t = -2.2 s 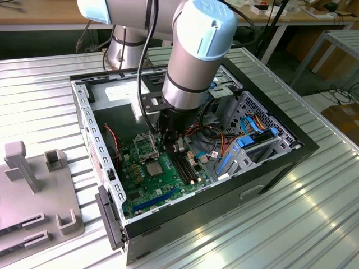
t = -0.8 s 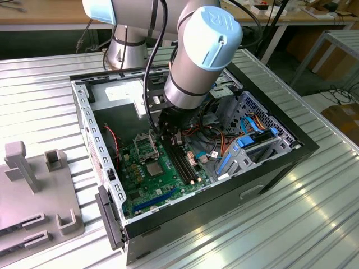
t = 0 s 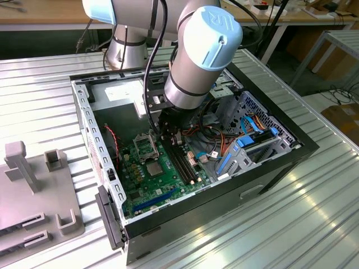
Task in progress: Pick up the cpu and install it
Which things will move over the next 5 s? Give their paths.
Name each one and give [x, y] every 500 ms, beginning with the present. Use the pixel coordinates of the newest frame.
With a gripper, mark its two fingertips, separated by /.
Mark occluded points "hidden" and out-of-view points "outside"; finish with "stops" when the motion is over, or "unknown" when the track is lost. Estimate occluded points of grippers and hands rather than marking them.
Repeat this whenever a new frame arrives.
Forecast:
gripper: [161, 139]/[161, 139] [161, 139]/[161, 139] [160, 137]/[160, 137] [158, 133]/[158, 133] [158, 133]/[158, 133] [158, 133]/[158, 133] [158, 133]/[158, 133] [157, 131]/[157, 131] [157, 132]/[157, 132] stops

